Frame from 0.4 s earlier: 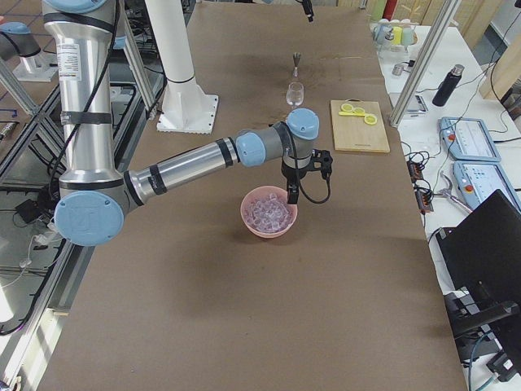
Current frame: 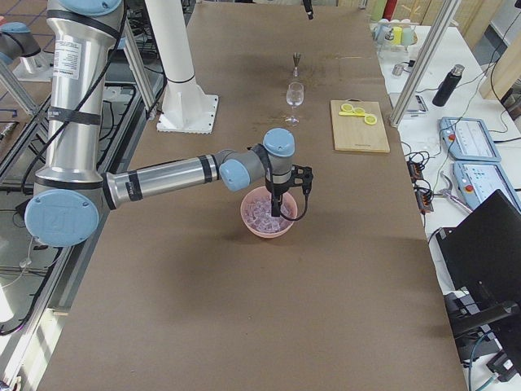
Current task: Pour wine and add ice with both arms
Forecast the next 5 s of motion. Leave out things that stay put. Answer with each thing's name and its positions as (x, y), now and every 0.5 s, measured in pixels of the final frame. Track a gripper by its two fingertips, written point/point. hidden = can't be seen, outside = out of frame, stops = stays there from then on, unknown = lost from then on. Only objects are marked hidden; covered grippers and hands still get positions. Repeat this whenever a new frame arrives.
clear ice cube: (270, 218) (270, 218) (270, 218) (270, 217) (271, 215) (272, 210) (276, 198) (289, 168) (301, 138) (301, 114) (298, 92)
robot's left gripper: (311, 16)/(311, 21) (311, 16)/(311, 21) (311, 16)/(311, 21) (311, 16)/(311, 21) (311, 17)/(311, 21) (311, 16)/(311, 21) (311, 16)/(311, 20) (311, 14)/(311, 18) (312, 4)/(311, 11) outside outside
robot's right gripper: (278, 194)/(276, 216) (273, 202)/(271, 222) (272, 204)/(270, 220) (272, 204)/(271, 219) (273, 205)/(273, 216) (273, 207)/(273, 213) (277, 193)/(277, 199) (296, 157)/(296, 163) (305, 130)/(304, 137) (305, 105)/(304, 111) (302, 88)/(301, 93)

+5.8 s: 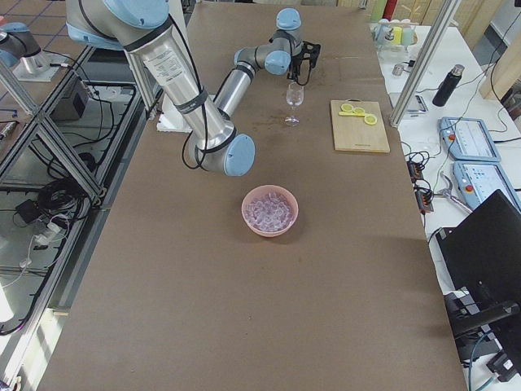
clear ice cube: (291, 80) (292, 82) (293, 83) (294, 86) (295, 98) (295, 100) (295, 101) hidden (295, 101) stops
robot's left gripper: outside/(307, 0) outside/(307, 1) outside/(307, 0) outside/(307, 0) outside outside outside outside outside outside outside
robot's right gripper: (298, 77)/(296, 82) (297, 79)/(295, 84) (299, 81)/(298, 86) (301, 81)/(298, 88) (304, 74)/(298, 91) (311, 95)/(308, 113) (315, 132)/(318, 151) (314, 174)/(321, 195) (306, 220)/(311, 247) (300, 237)/(305, 265) (300, 237)/(305, 265)

